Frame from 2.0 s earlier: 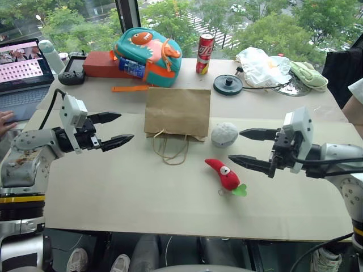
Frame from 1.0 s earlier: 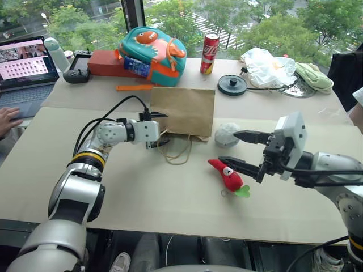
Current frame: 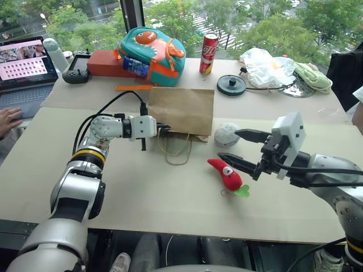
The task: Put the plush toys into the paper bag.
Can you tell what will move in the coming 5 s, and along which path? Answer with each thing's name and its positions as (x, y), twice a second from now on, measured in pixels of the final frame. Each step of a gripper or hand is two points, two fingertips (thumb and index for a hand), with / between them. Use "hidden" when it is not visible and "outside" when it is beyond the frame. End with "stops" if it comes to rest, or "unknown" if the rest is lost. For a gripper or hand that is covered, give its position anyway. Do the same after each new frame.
grey round plush toy: (227, 135) (225, 135) (224, 134) (224, 134) (222, 134) (221, 134) (221, 134) (221, 134) (217, 132) (205, 128) (193, 125)
red chili plush toy: (230, 178) (227, 177) (227, 177) (226, 177) (224, 177) stops
left gripper: (171, 127)/(171, 129) (172, 107)/(172, 108) (169, 107)/(169, 108) (170, 103)/(170, 105) (170, 98)/(170, 100) (170, 93)/(170, 94) (169, 94)/(169, 96) (168, 95)/(168, 97) (169, 96)/(169, 97) (170, 95)/(170, 97) (172, 94)/(172, 96)
right gripper: (234, 132)/(217, 154) (222, 141)/(205, 160) (194, 133)/(191, 135) (182, 133)/(180, 135) (177, 142)/(175, 144) (180, 142)/(177, 144) (198, 136)/(191, 142) (216, 130)/(205, 139) (218, 125)/(205, 136) (208, 120)/(196, 132) (198, 116)/(186, 128)
human hand: (22, 121)/(21, 112) (19, 123)/(18, 114) (18, 124)/(16, 115) (17, 124)/(15, 115) (15, 125)/(13, 117) (13, 126)/(12, 118) (8, 125)/(9, 117) (3, 123)/(6, 115) (11, 120)/(9, 111) (13, 122)/(10, 112) (15, 123)/(12, 113)

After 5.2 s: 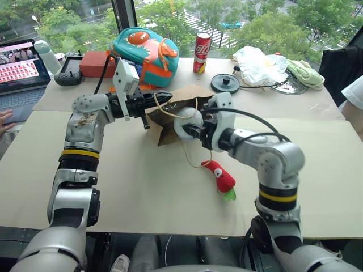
grey round plush toy: (188, 123) (191, 112) (183, 111) (179, 112) (180, 112) (180, 113) (181, 113) hidden hidden (180, 113) (180, 113)
red chili plush toy: (222, 178) (223, 178) (223, 178) (223, 178) (227, 176) (231, 151) (202, 129) (176, 123) (169, 126) (164, 129) (164, 129)
right gripper: (193, 114)/(182, 127) (194, 105)/(185, 113) (218, 127)/(203, 137) (230, 163)/(214, 177) (230, 173)/(224, 180) (235, 151)/(229, 156) (206, 129)/(200, 134) (172, 116)/(165, 125) (175, 122)/(166, 135) (190, 137)/(181, 151) (184, 144)/(179, 156)
human hand: (15, 124)/(13, 114) (10, 126)/(7, 118) (5, 130)/(5, 121) (7, 129)/(8, 119) (11, 127)/(12, 118) (12, 127)/(14, 117) (15, 125)/(16, 116) (16, 124)/(17, 115) (14, 125)/(16, 117) (12, 127)/(13, 118) (11, 127)/(13, 118)

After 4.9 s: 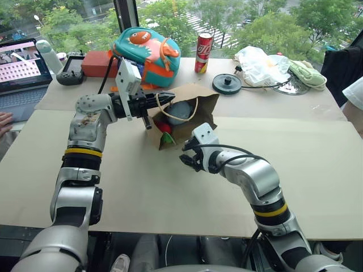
brown paper bag: (181, 115) (180, 115) (185, 112) (188, 119) (189, 123) (188, 123) (190, 123) stops
grey round plush toy: (180, 113) (179, 113) (185, 114) (190, 123) (191, 127) (191, 127) (193, 127) (193, 127) hidden hidden hidden
red chili plush toy: (164, 129) (164, 129) (182, 126) (186, 129) (186, 131) (186, 131) (188, 131) (188, 131) hidden hidden hidden
left gripper: (175, 95)/(175, 96) (175, 95)/(175, 96) (184, 88)/(184, 90) (179, 93)/(179, 95) (167, 95)/(171, 98) (155, 86)/(166, 92) (145, 118)/(157, 125) (152, 129)/(163, 139) (161, 135)/(173, 148) (168, 135)/(180, 145) (172, 132)/(183, 139)
right gripper: (185, 143)/(179, 157) (180, 148)/(178, 151) (203, 131)/(201, 133) (199, 126)/(197, 128) (210, 110)/(200, 119) (234, 84)/(211, 106) (213, 132)/(208, 140) (196, 136)/(195, 138) (183, 132)/(182, 134) (180, 131)/(179, 132) (179, 130)/(178, 132)

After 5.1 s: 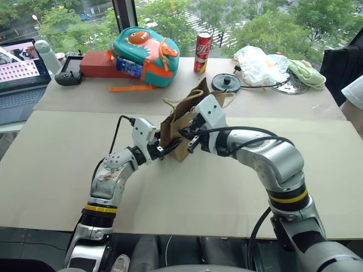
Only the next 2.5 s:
brown paper bag: (191, 121) (192, 118) (190, 116) (180, 128) (178, 156) (180, 160)
red chili plush toy: hidden (181, 123) (176, 122) (160, 131) (160, 157) (162, 160)
left gripper: (173, 132)/(183, 138) (174, 129)/(180, 133) (170, 128)/(174, 131) (154, 137)/(157, 139) (151, 157)/(153, 162) (146, 151)/(152, 169)
right gripper: (179, 130)/(178, 131) (186, 141)/(185, 142) (201, 150)/(200, 152) (237, 145)/(236, 146) (240, 148)/(239, 149) (238, 148)/(238, 150)

